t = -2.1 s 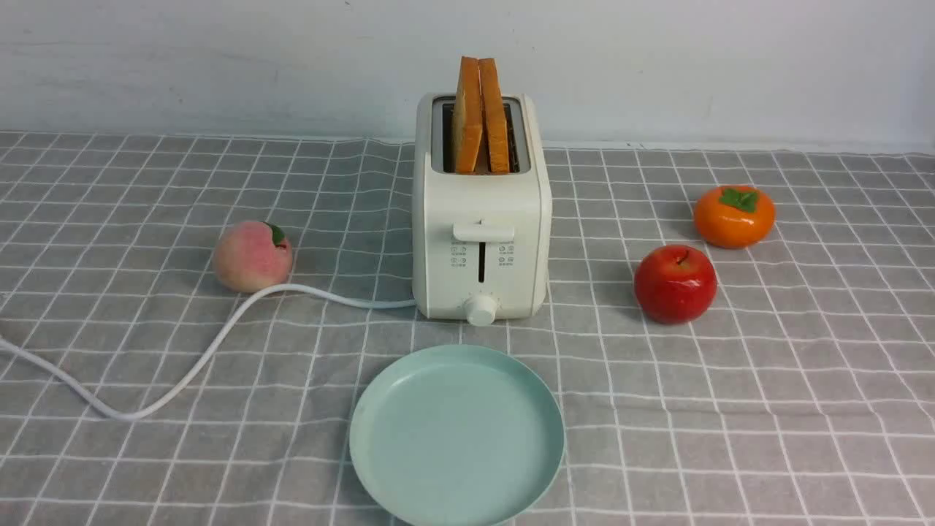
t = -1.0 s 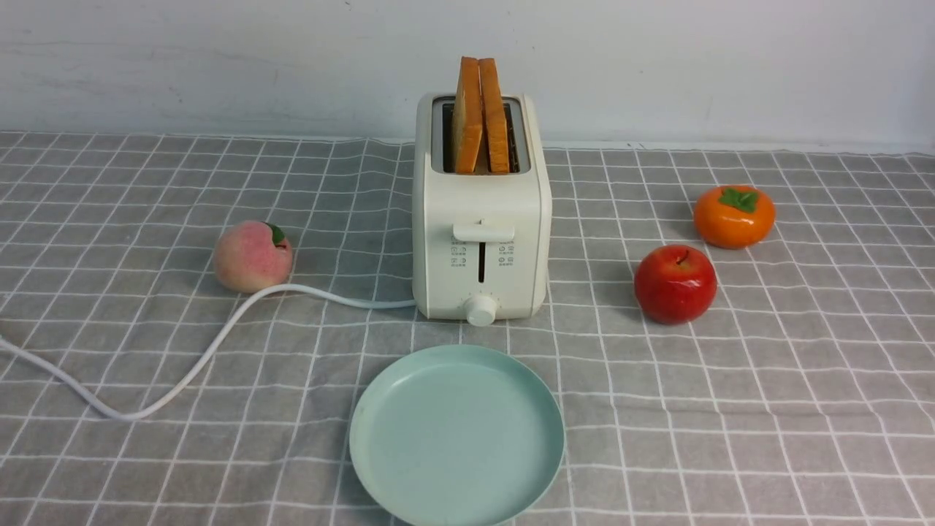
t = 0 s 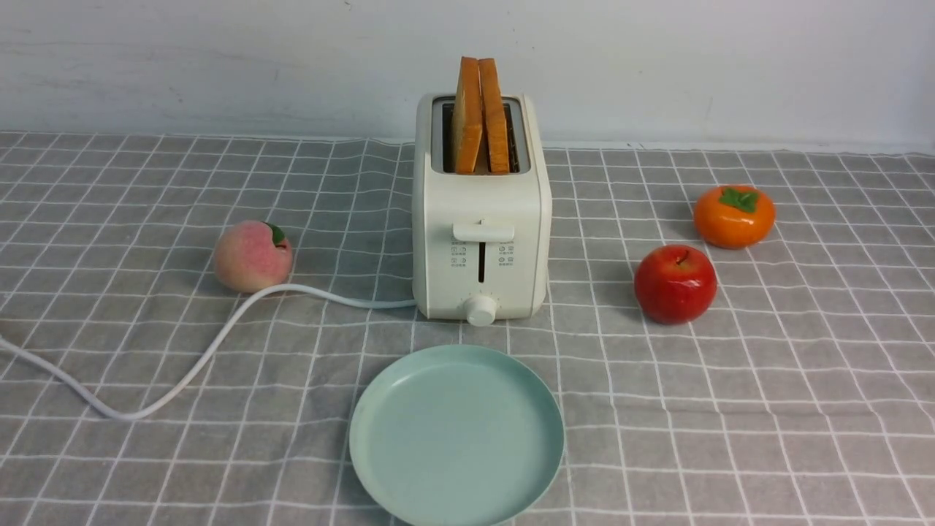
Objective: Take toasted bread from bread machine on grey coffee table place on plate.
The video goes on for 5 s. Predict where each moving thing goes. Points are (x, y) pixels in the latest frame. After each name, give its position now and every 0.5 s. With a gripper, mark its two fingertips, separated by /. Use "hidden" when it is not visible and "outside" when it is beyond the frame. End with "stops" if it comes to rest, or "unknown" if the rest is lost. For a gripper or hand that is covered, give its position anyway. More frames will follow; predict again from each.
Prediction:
toast slice: (467, 123) (467, 123) (467, 123) (463, 122) (444, 87) (430, 87) (447, 218) (463, 350) (472, 430) (469, 434) (467, 437)
robot's left gripper: outside (280, 154)/(280, 154) (439, 122)/(449, 122) (450, 119)/(491, 123) (453, 109)/(456, 109) outside (444, 341)/(448, 340) (451, 384)/(465, 380) (340, 379)/(376, 377) (134, 296)/(134, 296) (23, 314)/(23, 314)
robot's right gripper: outside outside outside outside outside outside outside outside outside (726, 177)/(747, 182) (505, 74)/(548, 67)

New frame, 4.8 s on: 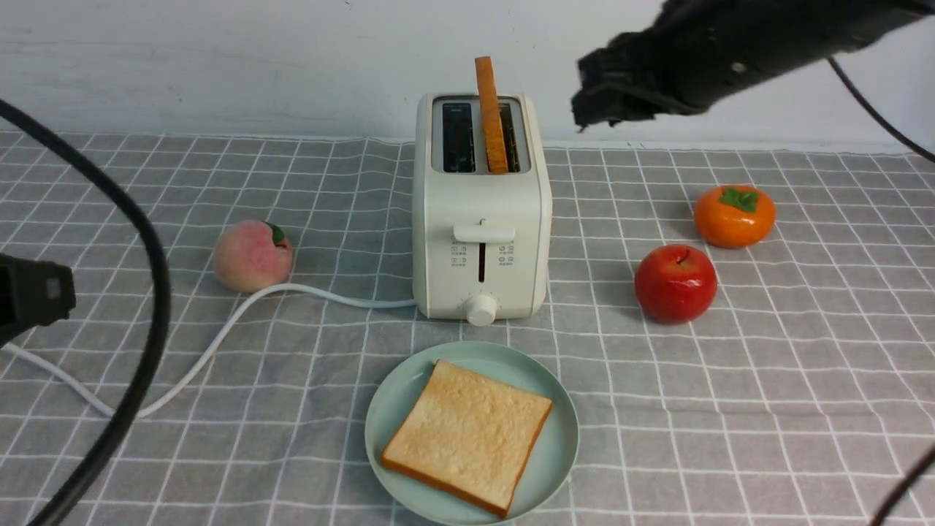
toast slice: (467, 437) (467, 437) (467, 437) (467, 437) (467, 437) (453, 440) (444, 441) stops
toast slice: (491, 121) (491, 121) (495, 56) (619, 0) (495, 261) (440, 391) (443, 412) (453, 419) stops
pale green plate: (472, 432) (472, 432) (472, 432) (472, 432) (472, 432) (459, 434) (450, 435) stops
robot's left gripper: (65, 292)/(65, 292) outside outside outside outside (12, 369)/(12, 369) (13, 373)/(13, 373) (36, 402)/(36, 402) (45, 347)/(45, 347) (29, 284)/(29, 284) (29, 284)/(30, 284)
robot's right gripper: (566, 109)/(597, 105) (469, 118)/(518, 111) (511, 31)/(523, 29) outside (511, 205)/(522, 204) (470, 370)/(479, 371) (479, 387)/(511, 387) (644, 223)/(680, 216) outside outside outside

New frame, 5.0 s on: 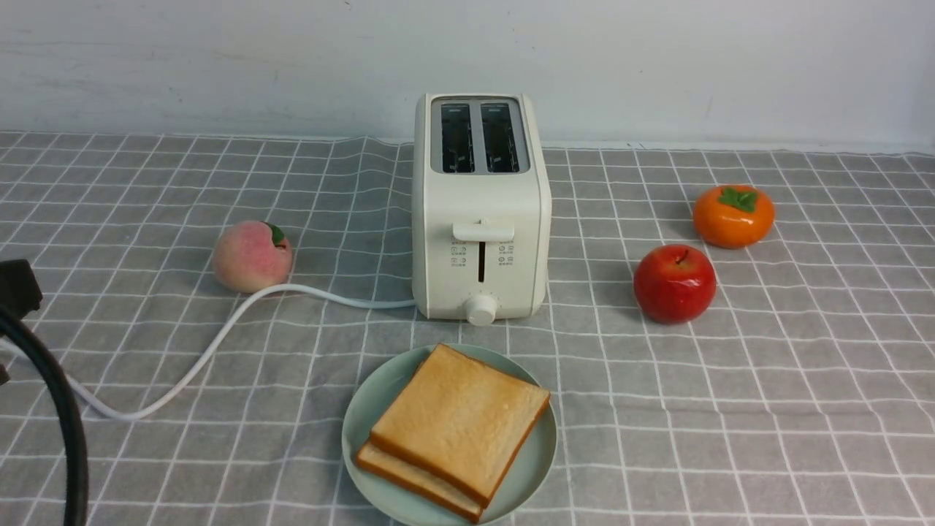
robot's left gripper: (29, 284)/(30, 284) (28, 284)/(32, 284) (17, 430)/(23, 430) outside stops

